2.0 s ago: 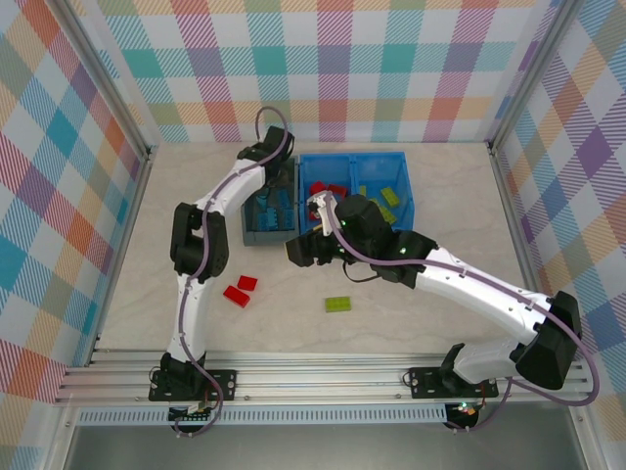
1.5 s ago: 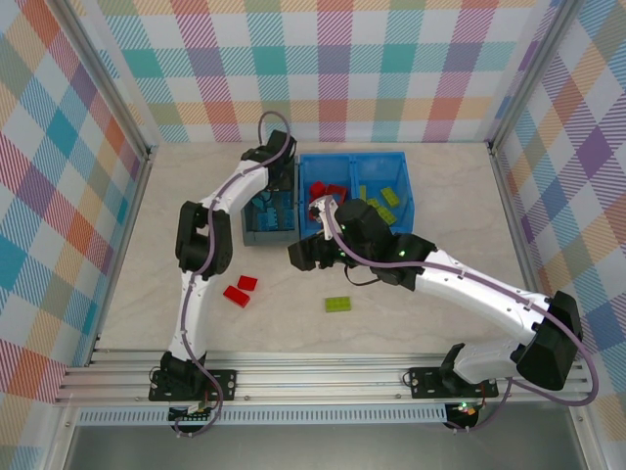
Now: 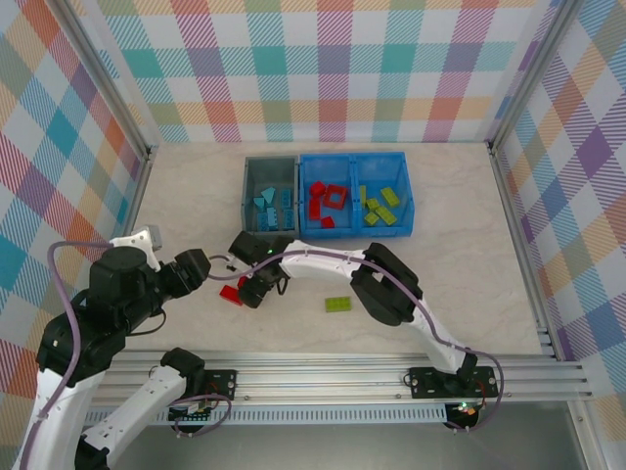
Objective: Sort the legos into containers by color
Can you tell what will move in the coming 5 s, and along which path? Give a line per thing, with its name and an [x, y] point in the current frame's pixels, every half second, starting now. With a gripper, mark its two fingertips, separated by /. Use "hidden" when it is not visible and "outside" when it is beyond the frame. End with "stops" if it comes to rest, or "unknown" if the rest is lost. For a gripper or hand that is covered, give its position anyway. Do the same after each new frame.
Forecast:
small red brick: [246, 283] hidden [287, 255] hidden hidden [324, 218] stops
lime green brick: [337, 305] [337, 305] [337, 305] [337, 305] [337, 305] [337, 305] [337, 305] [339, 301] [341, 296] [345, 290] [353, 284]
robot's left gripper: [180, 264]/[205, 254] [178, 265]/[203, 255] [219, 256]/[241, 248] [279, 245]/[304, 245] [282, 246]/[308, 246] [278, 253]/[304, 253] [266, 275]/[291, 276] [245, 302]/[269, 298] [243, 302]/[267, 297] [247, 301]/[270, 296] [263, 290]/[287, 286]
robot's right gripper: [249, 298]/[264, 275] [245, 289]/[254, 276] [276, 274]/[285, 265] [324, 217]/[336, 214] [328, 217]/[341, 214] [316, 201]/[336, 196] [334, 245]/[364, 234] [333, 318]/[359, 294] [337, 312]/[357, 292] [337, 289]/[348, 282] [355, 259]/[365, 256]

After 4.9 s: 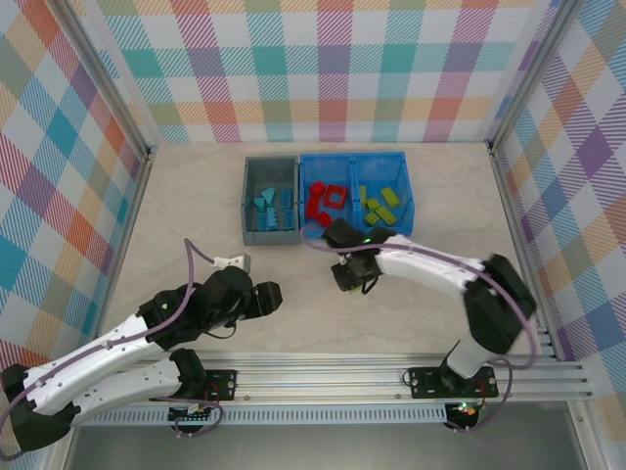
long red brick: hidden [225, 291] [225, 291] [225, 291] [225, 291] [225, 291] [224, 295] [247, 252] hidden hidden [338, 215]
lime green brick: [353, 284] hidden hidden [377, 191] hidden [377, 191] stops
robot's left gripper: [254, 297]/[278, 293] [314, 241]/[340, 240] [332, 219]/[359, 221] [284, 243]/[313, 241] [210, 291]/[235, 270] [219, 301]/[232, 278] [220, 300]/[225, 291] [244, 247]/[251, 240] [313, 205]/[322, 203] [333, 211]/[341, 209] [327, 217]/[344, 212]
robot's right gripper: [346, 280]/[355, 275] [378, 193]/[388, 193] [371, 189]/[381, 190] [369, 181]/[388, 183] [310, 271]/[331, 257] [289, 311]/[306, 290] [289, 309]/[307, 288] [319, 269]/[345, 253] [355, 224]/[385, 224] [351, 227]/[380, 227] [348, 229]/[376, 229]

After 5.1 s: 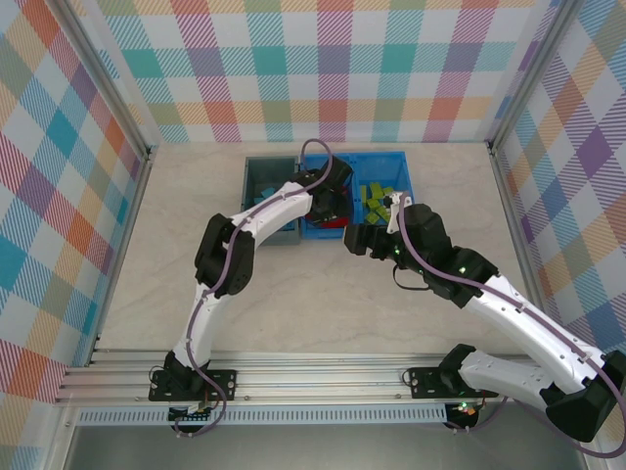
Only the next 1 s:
robot's left gripper: [326, 217]/[343, 212] [289, 206]/[316, 196] [200, 229]/[241, 219]
robot's right gripper: [348, 230]/[376, 229] [350, 235]/[380, 231] [386, 219]/[426, 218]

